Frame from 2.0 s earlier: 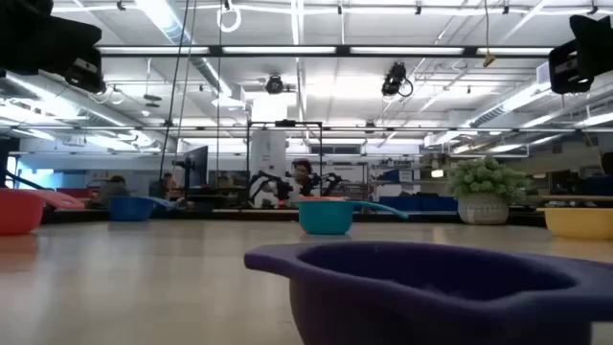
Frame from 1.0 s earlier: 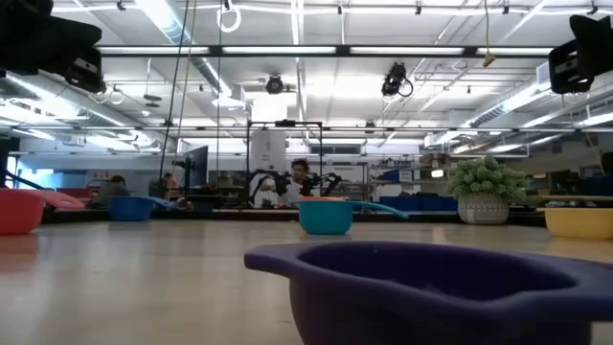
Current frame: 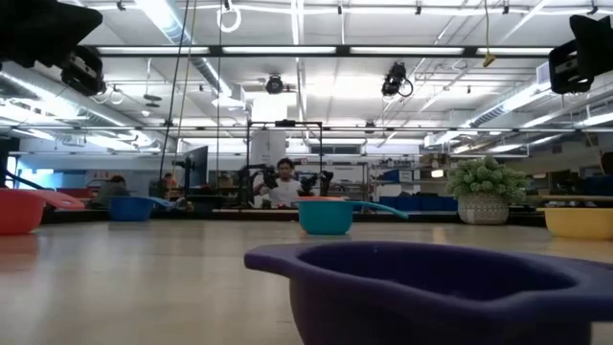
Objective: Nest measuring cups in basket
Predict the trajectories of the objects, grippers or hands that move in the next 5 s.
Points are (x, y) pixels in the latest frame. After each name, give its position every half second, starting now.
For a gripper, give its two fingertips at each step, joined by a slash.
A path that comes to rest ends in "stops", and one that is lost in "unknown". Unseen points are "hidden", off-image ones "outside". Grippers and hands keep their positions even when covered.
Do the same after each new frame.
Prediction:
robot's left gripper: (99, 18)/(98, 17) (133, 12)/(133, 12) outside outside (230, 25)/(231, 24) (287, 46)/(289, 43) (294, 65)/(297, 60) (310, 111)/(311, 108) (310, 110)/(312, 107) (305, 114)/(306, 112) (308, 155)/(307, 155)
robot's right gripper: outside/(577, 28) outside/(577, 27) outside/(577, 28) outside/(577, 28) outside/(576, 6) outside outside outside outside (506, 37)/(507, 54) outside/(507, 5)

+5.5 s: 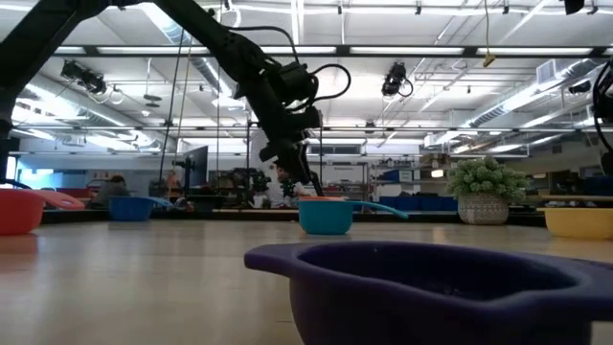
orange measuring cup: (323, 210) (323, 210) (321, 210) (321, 189) (308, 135) (300, 162) (292, 202) (290, 209) stops
robot's left gripper: (311, 179)/(309, 182) (318, 187)/(316, 191) (316, 198)/(313, 201) (317, 195)/(317, 196) (310, 127)/(310, 127) (307, 159)/(308, 158) (302, 197)/(302, 197) (299, 196)/(302, 196) (325, 124)/(327, 122) (318, 76)/(320, 73) (284, 15)/(285, 11)

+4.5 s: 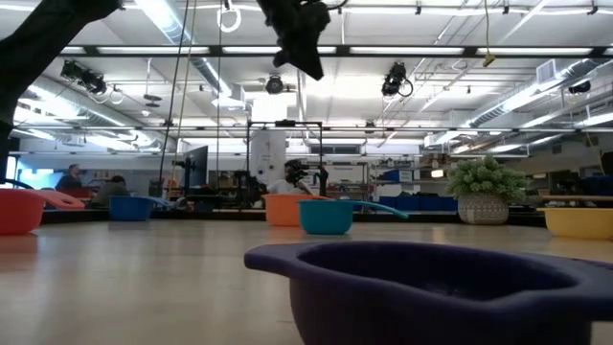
robot's left gripper: (318, 76)/(320, 73) (284, 15)/(285, 11) (246, 24)/(246, 20) (223, 26)/(224, 22) (221, 26)/(221, 22) (217, 28)/(217, 25) (190, 48)/(189, 45) (146, 87)/(149, 86) (144, 137)/(147, 137) (142, 142)/(143, 142) (133, 163)/(140, 166)
robot's right gripper: outside outside outside outside outside outside outside (365, 61)/(365, 61) (358, 39)/(358, 39) stops

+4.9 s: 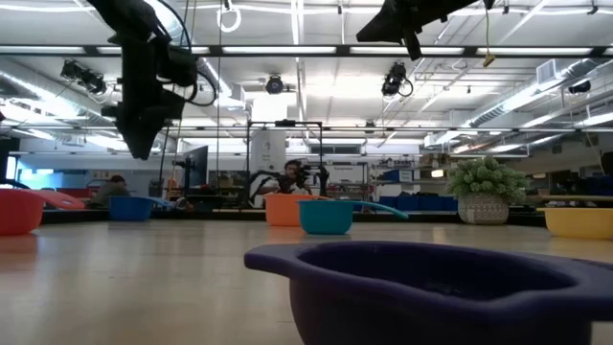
blue measuring cup: (134, 208) (134, 208) (133, 208) (132, 208) (131, 207) (130, 201) (155, 171) (231, 130) (280, 160) (288, 181) (286, 199)
robot's left gripper: (137, 158)/(144, 160) (133, 184)/(139, 187) (125, 192)/(132, 196) (125, 198)/(130, 201) (124, 200)/(129, 203) (125, 200)/(126, 200) (155, 159)/(155, 159) (227, 113)/(227, 113) (285, 146)/(285, 146) (275, 170)/(276, 170) (272, 169)/(276, 170)
robot's right gripper: (357, 37)/(357, 38) (356, 36)/(357, 36) (356, 32)/(356, 33) (355, 27)/(355, 28) (355, 27)/(355, 28) (355, 24)/(355, 24) (371, 10)/(371, 11) (385, 18)/(385, 18) (396, 16)/(397, 17) (401, 5)/(401, 6) (401, 6)/(401, 6)

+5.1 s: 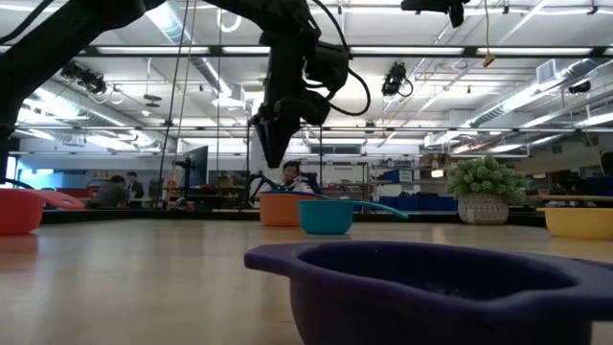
red measuring cup: (21, 209) (21, 209) (21, 209) (21, 209) (21, 209) (21, 209) (21, 209) (21, 209) (18, 210) (7, 208) (49, 163)
robot's left gripper: (269, 164)/(273, 164) (284, 81)/(289, 76) (269, 18)/(273, 10) outside (124, 29)/(128, 24) (3, 76)/(9, 76) outside (2, 119)/(5, 120) outside outside (28, 138)/(28, 138)
robot's right gripper: (401, 5)/(401, 6) (422, 19)/(422, 19) (430, 25)/(429, 26) (437, 11)/(433, 18) outside/(438, 0) outside outside outside outside outside outside

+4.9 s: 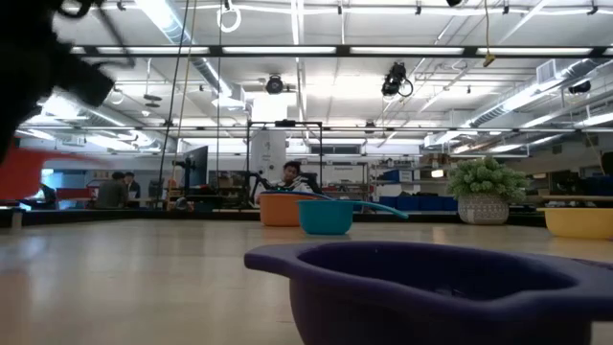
red measuring cup: (17, 172) (178, 124) (273, 137) (289, 168) (286, 184) (285, 195) stops
robot's left gripper: outside (187, 89)/(187, 88) (291, 131)/(291, 130) (286, 172)/(286, 172) (280, 175)/(279, 175) (272, 169)/(271, 169) (291, 166)/(292, 163) (272, 135)/(272, 134) (235, 26)/(235, 26) outside outside
robot's right gripper: outside outside outside outside outside outside (423, 18)/(424, 22) (428, 18)/(428, 18) (424, 20)/(424, 20) (362, 28)/(362, 29) (342, 81)/(345, 91)

